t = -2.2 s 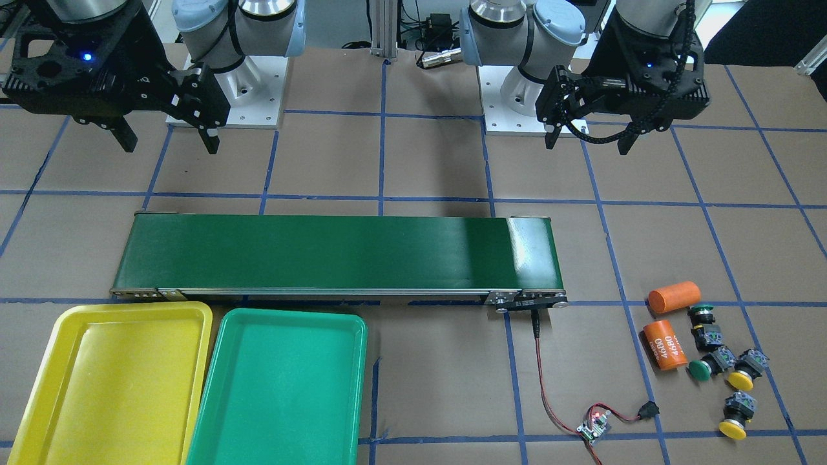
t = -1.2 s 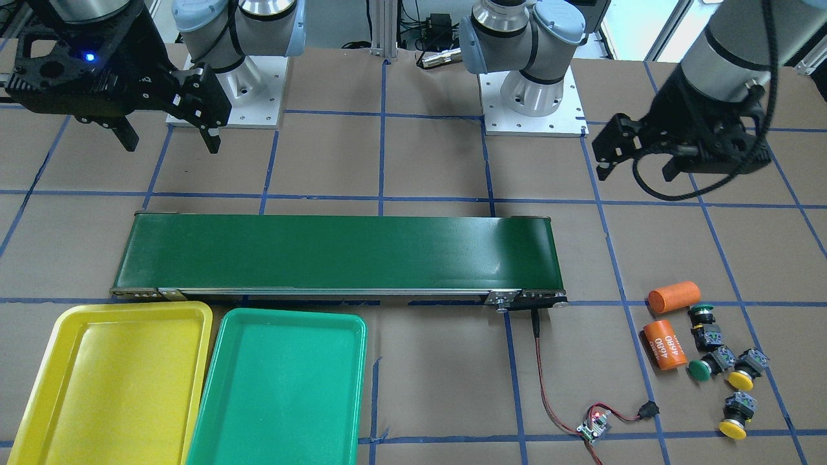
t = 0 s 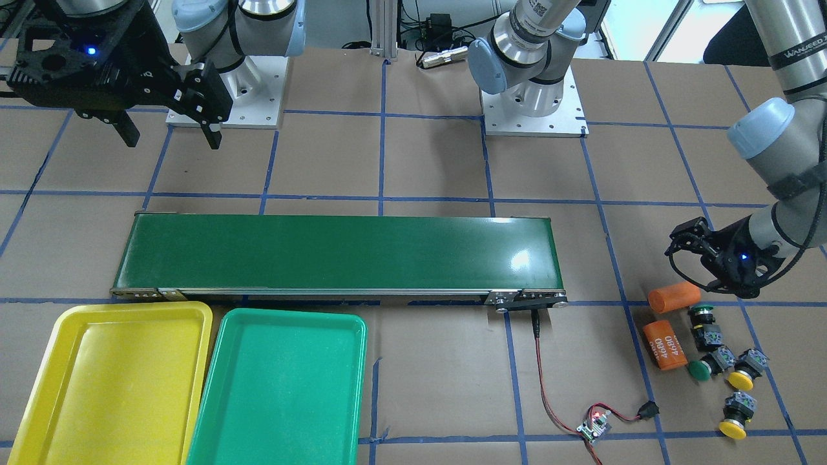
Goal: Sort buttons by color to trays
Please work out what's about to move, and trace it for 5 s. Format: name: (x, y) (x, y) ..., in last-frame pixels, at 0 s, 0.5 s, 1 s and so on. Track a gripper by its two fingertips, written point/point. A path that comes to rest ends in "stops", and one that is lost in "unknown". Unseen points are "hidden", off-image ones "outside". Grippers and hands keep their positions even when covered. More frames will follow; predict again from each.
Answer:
plain orange cylinder: (673, 297) (673, 297) (673, 297) (672, 296) (670, 295) (668, 289) (670, 274) (646, 259) (587, 247) (557, 241) (526, 235)
robot's left gripper: (703, 288)/(666, 255) (695, 298)/(660, 264) (682, 300)/(649, 267) (690, 306)/(655, 272) (685, 305)/(654, 273) (675, 305)/(655, 284) (671, 289)/(650, 274) (656, 258)/(633, 251) (589, 247)/(565, 242) (537, 243)/(515, 231) (517, 236)/(504, 217)

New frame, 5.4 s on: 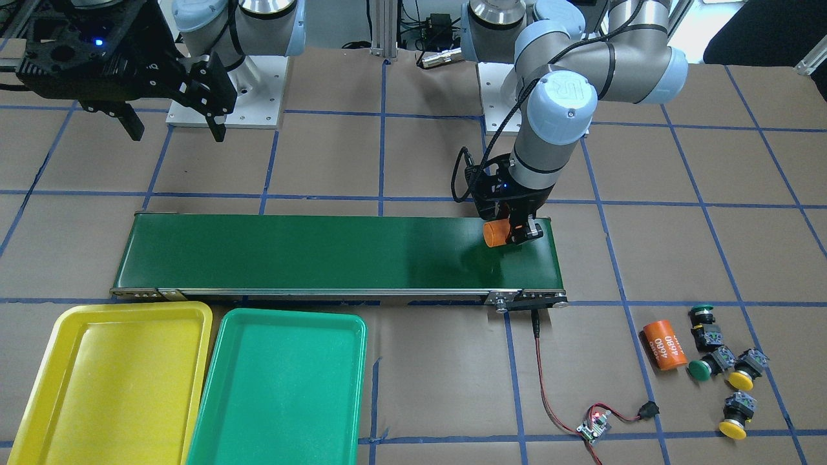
plain orange cylinder: (505, 231) (497, 238) (488, 245) (479, 247) (468, 246) (458, 246) (449, 246) (439, 247) (429, 247) (419, 247) (408, 247)
yellow push button: (747, 369) (747, 369) (747, 369) (747, 369) (747, 369) (747, 369) (747, 369) (747, 369) (747, 369) (747, 356) (735, 335)
robot's left gripper: (509, 240)/(501, 220) (509, 248)/(495, 213) (547, 245)/(515, 210) (645, 260)/(593, 246) (714, 306)/(662, 303) (765, 343)/(714, 324) (788, 364)/(739, 337) (777, 366)/(732, 336) (762, 370)/(724, 341) (758, 363)/(738, 349) (734, 326)/(714, 316)
robot's right gripper: (219, 137)/(145, 136) (219, 137)/(144, 135) (219, 137)/(144, 135) (222, 136)/(147, 135) (225, 129)/(152, 128) (225, 129)/(153, 128) (227, 130)/(155, 134) (218, 126)/(147, 147) (175, 127)/(112, 161) (116, 124)/(58, 162) (104, 152)/(57, 193)

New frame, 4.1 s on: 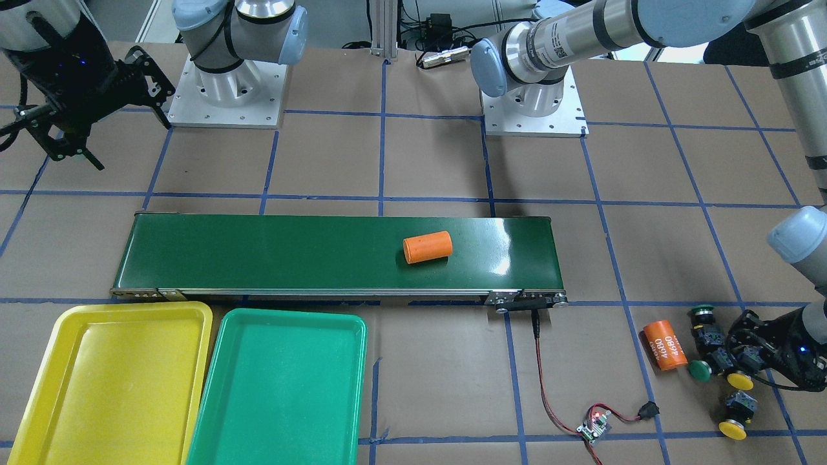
plain orange cylinder: (426, 247) (416, 247) (406, 247) (396, 247) (386, 247) (377, 247) (366, 247) (356, 247) (346, 247) (336, 247) (326, 247)
yellow push button: (747, 369) (747, 352) (711, 324) (610, 277) (521, 235) (500, 223) (496, 234) (491, 244) (482, 243) (472, 243) (463, 243)
robot's left gripper: (760, 369)/(725, 343) (761, 360)/(741, 346) (708, 313)/(689, 304) (608, 267)/(588, 259) (534, 230)/(519, 214) (515, 229)/(508, 212) (512, 243)/(508, 225) (508, 250)/(504, 231) (522, 254)/(509, 215) (615, 287)/(580, 247) (743, 347)/(694, 307)
robot's right gripper: (163, 127)/(101, 163) (105, 127)/(50, 165) (111, 161)/(67, 202) (148, 179)/(123, 223) (166, 189)/(147, 233) (172, 188)/(155, 232) (171, 189)/(153, 233) (171, 189)/(153, 233) (171, 189)/(153, 233) (174, 188)/(157, 232) (180, 188)/(164, 232)

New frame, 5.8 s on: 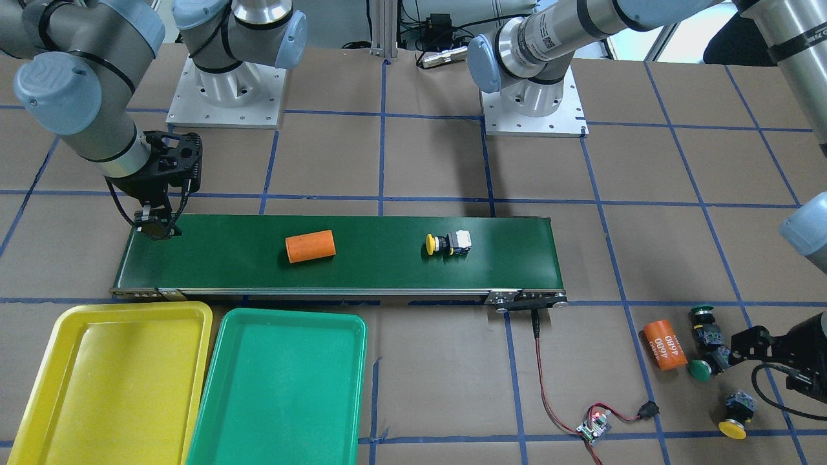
plain orange cylinder: (310, 247) (300, 247) (289, 247) (278, 246) (268, 245) (258, 245) (247, 245) (235, 245) (225, 245) (214, 245) (204, 245)
yellow push button: (448, 243) (438, 243) (428, 243) (418, 243) (408, 243) (399, 243) (388, 243) (378, 243) (368, 243) (357, 243) (346, 243)
yellow push button: (737, 416) (737, 416) (737, 416) (736, 414) (726, 381) (708, 335) (622, 295) (536, 255) (511, 242) (500, 243) (490, 247)
robot's left gripper: (783, 384)/(731, 362) (775, 422)/(725, 407) (761, 422)/(714, 409) (747, 419)/(715, 409) (745, 407)/(723, 399) (713, 329)/(690, 318) (602, 251)/(583, 234) (542, 258)/(529, 240) (521, 251)/(511, 233) (507, 257)/(496, 240) (517, 259)/(493, 223)
robot's right gripper: (180, 188)/(176, 232) (193, 202)/(190, 246) (209, 203)/(208, 245) (207, 205)/(206, 248) (195, 209)/(188, 251) stops

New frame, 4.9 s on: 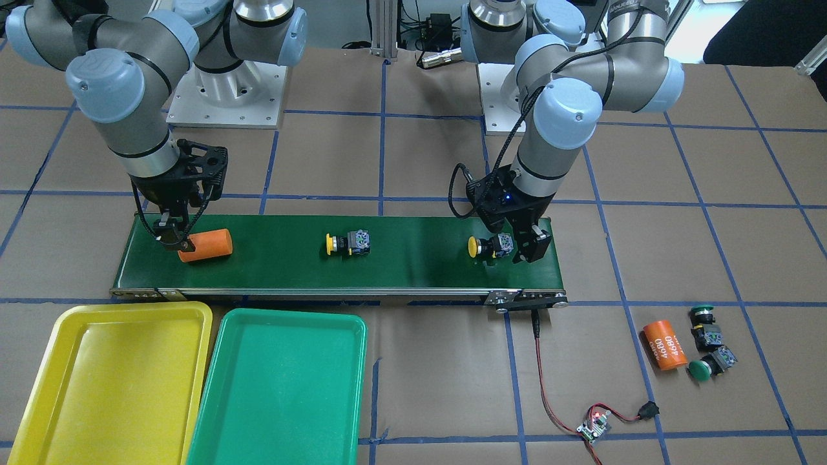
plain orange cylinder: (205, 245) (194, 245) (182, 244) (171, 244) (159, 244) (147, 243) (136, 243) (121, 247) (90, 273) (74, 287) (74, 287)
yellow push button: (348, 243) (337, 243) (327, 243) (316, 243) (305, 243) (293, 243) (282, 243) (270, 242) (259, 242) (248, 241) (237, 241)
yellow push button: (491, 247) (481, 246) (470, 246) (460, 245) (449, 245) (438, 245) (428, 245) (416, 245) (405, 245) (394, 245) (383, 245)
green push button: (712, 364) (712, 364) (712, 364) (712, 364) (712, 364) (714, 364) (716, 356) (688, 321) (579, 274) (516, 250) (501, 251)
robot's left gripper: (514, 259)/(491, 224) (614, 289)/(581, 246) (743, 368)/(708, 318) (745, 398)/(711, 352) (729, 392)/(698, 349) (713, 383)/(688, 349) (713, 372)/(701, 357) (679, 330)/(667, 313) (558, 270)/(551, 253) (503, 258)/(499, 242) (492, 258)/(486, 231)
robot's right gripper: (199, 208)/(190, 248) (201, 208)/(191, 248) (200, 208)/(191, 249) (200, 208)/(191, 249) (200, 209)/(190, 249) (203, 210)/(194, 251) (209, 207)/(202, 248) (212, 212)/(206, 253) (217, 218)/(210, 259) (224, 217)/(217, 258) (227, 217)/(221, 258)

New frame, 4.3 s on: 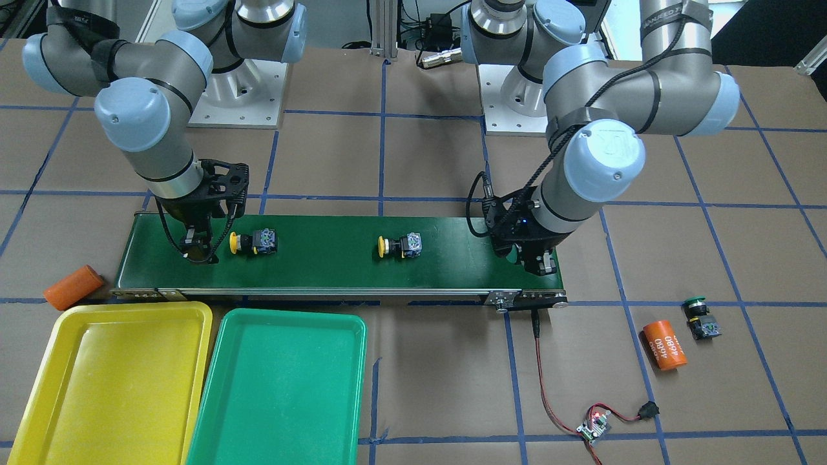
orange cylinder with white print: (664, 345) (664, 345) (664, 345) (664, 345) (664, 345) (664, 345) (664, 345) (665, 343) (653, 329) (608, 298) (558, 270)
yellow push button: (253, 242) (242, 241) (231, 241) (220, 240) (212, 241) (197, 259) (168, 310) (161, 343) (178, 348) stops
yellow push button: (399, 245) (389, 245) (378, 245) (367, 245) (356, 245) (346, 245) (335, 245) (325, 245) (315, 245) (304, 245) (293, 245)
green push button: (523, 249) (508, 250) (493, 251) (478, 252) (467, 252) (457, 252) (447, 252) (437, 252) (427, 252) (415, 252) (405, 252)
robot's left gripper: (520, 260)/(515, 243) (497, 258)/(494, 241) (497, 264)/(487, 223) (567, 286)/(544, 240) (657, 310)/(622, 269) (729, 319)/(682, 299) (707, 338)/(662, 338) (691, 354)/(650, 357) (672, 343)/(649, 344) (604, 307)/(580, 296) (543, 263)/(525, 244)
robot's right gripper: (220, 218)/(213, 259) (225, 217)/(219, 258) (230, 218)/(225, 257) (230, 227)/(227, 253) (230, 233)/(227, 251) (224, 237)/(222, 255) (192, 294)/(188, 315) (170, 332)/(165, 356) (172, 307)/(163, 354) (178, 247)/(168, 298) (202, 210)/(193, 257)

